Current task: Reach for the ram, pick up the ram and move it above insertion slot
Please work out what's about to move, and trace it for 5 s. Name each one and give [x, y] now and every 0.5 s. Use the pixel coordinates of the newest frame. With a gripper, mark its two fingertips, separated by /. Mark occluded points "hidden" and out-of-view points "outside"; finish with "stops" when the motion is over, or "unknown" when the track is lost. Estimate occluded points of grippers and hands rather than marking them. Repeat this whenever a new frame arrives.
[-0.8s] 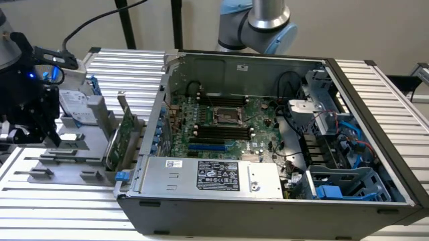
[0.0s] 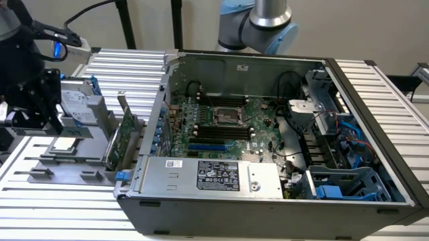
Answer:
green RAM stick: [52, 132] [57, 124] [62, 117] [69, 110] [82, 110] [96, 110] [109, 109] [122, 109] [136, 109] [150, 108] [163, 108]
gripper: [64, 133]/[64, 134] [68, 123]/[67, 125] [75, 114]/[75, 115] [88, 109]/[88, 111] [103, 109]/[102, 110] [117, 108]/[117, 110] [131, 108]/[130, 109] [144, 107]/[144, 109] [158, 107]/[158, 109] [173, 107]/[172, 108] [187, 107]/[187, 108]

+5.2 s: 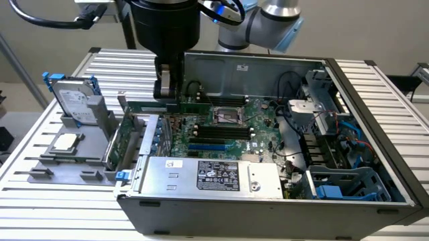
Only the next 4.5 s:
green RAM stick: [169, 108] [181, 106] [190, 103] [197, 99] [205, 95] [213, 93] [221, 93] [227, 90] [230, 90] [233, 89]
gripper: [192, 106]/[192, 108] [204, 105]/[205, 107] [212, 101]/[212, 103] [218, 97]/[218, 98] [224, 93]/[225, 94] [233, 91]/[233, 93] [240, 91]/[240, 92] [245, 89]/[246, 91] [249, 88]/[250, 89] [250, 88]/[251, 89]

